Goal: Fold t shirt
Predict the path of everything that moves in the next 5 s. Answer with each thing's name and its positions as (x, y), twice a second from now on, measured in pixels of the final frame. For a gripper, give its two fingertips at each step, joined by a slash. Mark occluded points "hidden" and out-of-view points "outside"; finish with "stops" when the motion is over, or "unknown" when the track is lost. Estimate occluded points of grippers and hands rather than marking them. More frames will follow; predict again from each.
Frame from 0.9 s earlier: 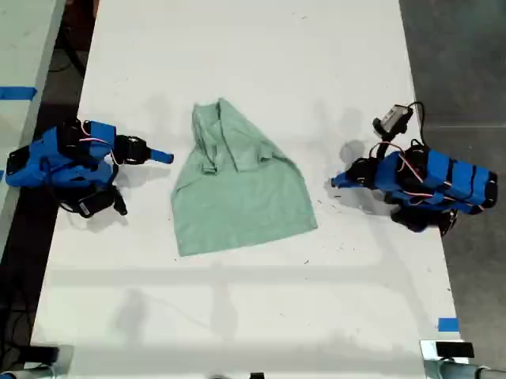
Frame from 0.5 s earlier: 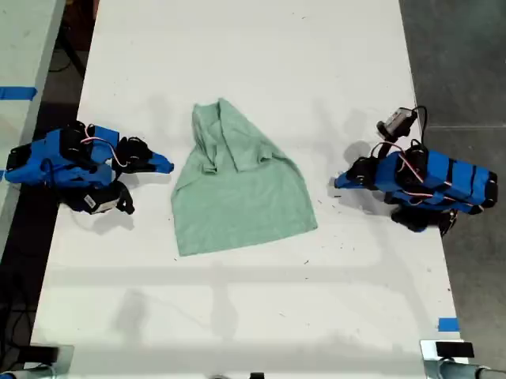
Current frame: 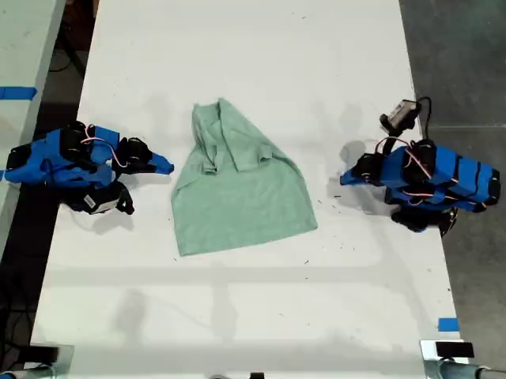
right gripper: (341, 183)/(341, 179) (303, 183)/(300, 179) (306, 195)/(303, 191) (298, 189)/(295, 185) (279, 192)/(275, 187) (259, 195)/(256, 190) (270, 194)/(267, 189) (301, 191)/(299, 187) (331, 188)/(330, 184) stops

